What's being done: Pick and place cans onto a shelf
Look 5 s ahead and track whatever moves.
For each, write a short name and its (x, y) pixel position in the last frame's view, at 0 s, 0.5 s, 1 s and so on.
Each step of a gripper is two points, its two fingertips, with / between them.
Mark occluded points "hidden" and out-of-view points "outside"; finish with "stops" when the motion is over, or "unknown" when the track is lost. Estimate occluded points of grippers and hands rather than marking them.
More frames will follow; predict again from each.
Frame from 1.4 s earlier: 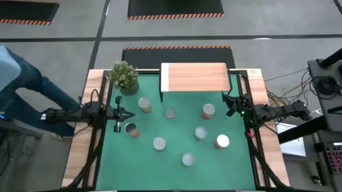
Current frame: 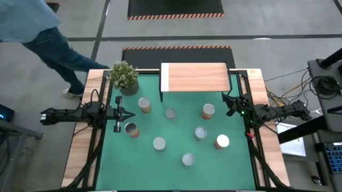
robot's left gripper: (135, 115)/(135, 115) (135, 115)/(135, 115) (135, 115)/(135, 115) (131, 111)/(131, 111) (114, 103)/(114, 103) (104, 99)/(104, 99) (99, 94)/(99, 94) stops
robot's right gripper: (221, 97)/(221, 97) (221, 97)/(221, 97) (221, 97)/(221, 97) (219, 99)/(219, 99) (215, 101)/(215, 101) (204, 101)/(205, 100) (204, 109)/(204, 109) (220, 116)/(221, 116) (214, 118)/(216, 116) (208, 113)/(218, 107) (206, 111)/(216, 105)

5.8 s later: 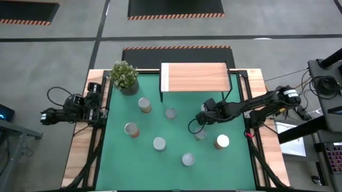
tall red and yellow can: (206, 111) (194, 106) (181, 98) (171, 73) (172, 65) (173, 63) stops
robot's right gripper: (202, 112)/(210, 108) (194, 112)/(201, 105) (178, 100)/(184, 91) (169, 77)/(175, 68) (170, 66)/(176, 59) (171, 65)/(177, 58) (171, 64)/(179, 57) (174, 65)/(181, 57) (174, 76)/(174, 76) (176, 69)/(176, 69) (175, 67)/(175, 67)

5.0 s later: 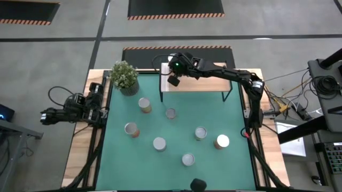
robot's left gripper: (99, 94)/(99, 94) (99, 94)/(99, 94) (99, 94)/(99, 94) (101, 95)/(101, 95) (102, 97)/(102, 97) (104, 99)/(104, 99) (128, 104)/(128, 104) (150, 113)/(150, 113) (146, 107)/(146, 107) (144, 106)/(145, 110) (144, 97)/(147, 109)
robot's right gripper: (175, 67)/(175, 67) (175, 67)/(175, 67) (174, 83)/(174, 83) (180, 106)/(180, 106) (185, 121)/(185, 121) (194, 117)/(194, 117) (201, 113)/(201, 113) (207, 111)/(207, 111) stops

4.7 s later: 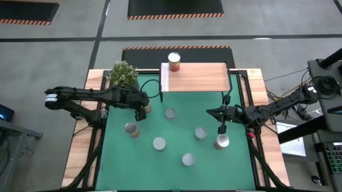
tall red and yellow can: (145, 105) (145, 105) (145, 105) (145, 105) (149, 104) (167, 93) (176, 81) (176, 77) stops
robot's left gripper: (142, 99)/(145, 107) (144, 96)/(147, 108) (144, 98)/(146, 109) (143, 100)/(146, 109) (146, 96)/(149, 106) (163, 85)/(166, 96) (173, 74)/(176, 84) (174, 70)/(178, 80) (175, 71)/(179, 81) stops

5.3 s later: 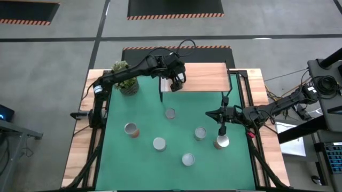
robot's left gripper: (176, 69)/(181, 81) (180, 64)/(183, 75) (178, 72)/(178, 73) (173, 68)/(173, 68) (178, 69)/(178, 69) (185, 85)/(185, 85) (178, 105)/(178, 105) (164, 102)/(164, 102) (157, 96)/(157, 96) stops
robot's right gripper: (205, 113)/(205, 113) (205, 113)/(205, 113) (205, 114)/(205, 114) (205, 114)/(205, 114) (205, 114)/(205, 114) (205, 116)/(205, 116) (205, 116)/(205, 116) (205, 117)/(205, 117) (205, 121)/(205, 121) (223, 133)/(223, 133) (222, 141)/(222, 141)

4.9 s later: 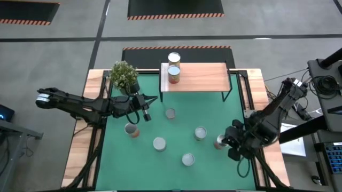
tall red and yellow can: (221, 142) (221, 142) (221, 142) (221, 142) (220, 142) (214, 133) (203, 96) (199, 73) (192, 68) stops
robot's right gripper: (222, 141)/(222, 141) (220, 144)/(222, 138) (222, 148)/(224, 135) (222, 149)/(225, 136) (222, 148)/(224, 138) (215, 140)/(218, 129) (204, 95)/(209, 84) (195, 79)/(200, 70) (191, 71)/(195, 63) (190, 71)/(194, 63) (190, 66)/(195, 57)

